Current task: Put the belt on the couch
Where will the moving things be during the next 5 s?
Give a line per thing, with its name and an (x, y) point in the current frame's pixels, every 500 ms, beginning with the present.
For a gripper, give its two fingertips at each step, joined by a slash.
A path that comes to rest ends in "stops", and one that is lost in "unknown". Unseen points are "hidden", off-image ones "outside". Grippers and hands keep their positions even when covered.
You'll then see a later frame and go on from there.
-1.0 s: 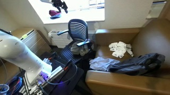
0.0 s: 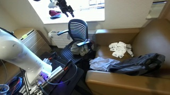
brown leather belt: (91, 44) (91, 44) (91, 44) (91, 44) (91, 44) (91, 44) (91, 44) (91, 44) (91, 43) (93, 42) (97, 30)
gripper: (74, 17)/(69, 17) (92, 28)/(87, 27) (90, 33)/(86, 31) (91, 44)/(87, 40) (88, 42)/(85, 38) (87, 42)/(87, 38) (91, 45)/(92, 41) (91, 45)/(92, 41) (92, 43)/(92, 41) (93, 42)/(93, 40) (97, 27)/(97, 24)

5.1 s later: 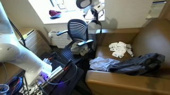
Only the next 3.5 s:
brown leather belt: (98, 28) (98, 24) (107, 19) (134, 20) (148, 41) (139, 42) (123, 40) (125, 48)
gripper: (97, 24)/(97, 21) (93, 16)/(94, 12) (106, 2)/outside outside (150, 26)/(150, 21) (134, 32)/(134, 29) (114, 31)/(114, 29) (111, 35)/(112, 32)

